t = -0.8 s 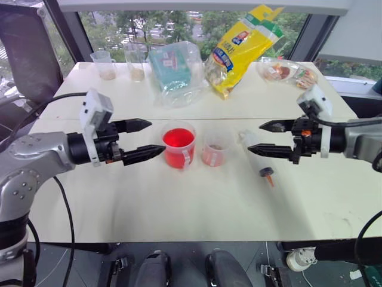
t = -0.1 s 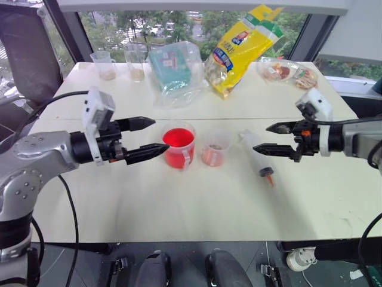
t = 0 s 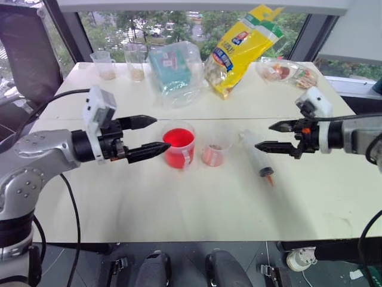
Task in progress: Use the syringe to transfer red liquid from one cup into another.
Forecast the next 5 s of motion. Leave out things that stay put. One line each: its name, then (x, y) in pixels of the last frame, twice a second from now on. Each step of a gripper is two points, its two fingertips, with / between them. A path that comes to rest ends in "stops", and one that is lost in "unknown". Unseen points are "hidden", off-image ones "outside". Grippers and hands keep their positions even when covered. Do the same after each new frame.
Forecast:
clear plastic syringe with orange tip: (257, 157) (257, 157) (257, 157) (260, 157) (229, 67) (178, 99) (178, 109) (178, 119) (178, 119) (178, 118) (178, 116)
left gripper: (158, 120)/(171, 145) (165, 120)/(178, 145) (162, 123)/(177, 147) (159, 121)/(174, 146) (152, 97)/(167, 120) (143, 91)/(158, 115) (161, 92)/(175, 115) (180, 92)/(192, 115) (182, 95)/(186, 102) (183, 94)/(185, 97) (183, 89)/(186, 93)
right gripper: (254, 146)/(269, 128) (248, 139)/(253, 136) (243, 150)/(250, 145) (244, 151)/(252, 145) (214, 65)/(231, 53) (165, 94)/(183, 85) (166, 107)/(183, 96) (167, 120)/(183, 107) stops

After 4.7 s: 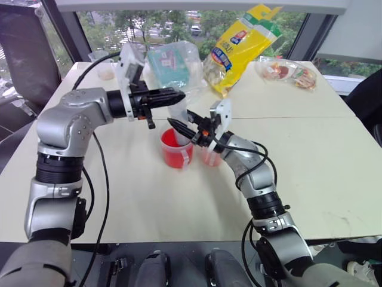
clear plastic syringe with orange tip: (178, 118) (178, 115) (178, 112) (179, 109) (193, 65) (222, 92) (220, 96) (219, 101) (215, 105) (215, 107) (217, 109)
left gripper: (183, 92)/(186, 95) (182, 86)/(186, 92) (181, 81)/(187, 90) (168, 76)/(182, 101) (148, 78)/(164, 100) (172, 62)/(189, 84) (191, 62)/(201, 79) (211, 61)/(214, 73) (222, 67)/(221, 71) (222, 72)/(221, 75) (223, 73)/(221, 79)
right gripper: (167, 118)/(183, 108) (167, 117)/(183, 107) (166, 115)/(182, 105) (166, 112)/(181, 101) (179, 69)/(199, 60) (210, 92)/(227, 85) (208, 96)/(225, 89) (206, 101)/(223, 93) (202, 105)/(220, 97) stops

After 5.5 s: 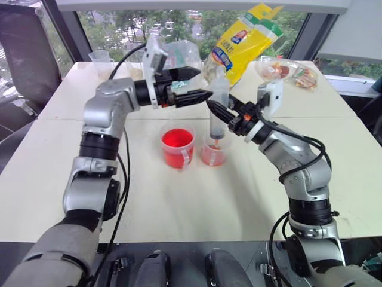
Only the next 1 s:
clear plastic syringe with orange tip: (219, 106) (241, 66) (261, 137)
left gripper: (201, 72)/(213, 93) (177, 87)/(190, 108) (180, 98)/(193, 121)
right gripper: (206, 100)/(224, 93) (227, 62)/(245, 56) (248, 130)/(256, 124)

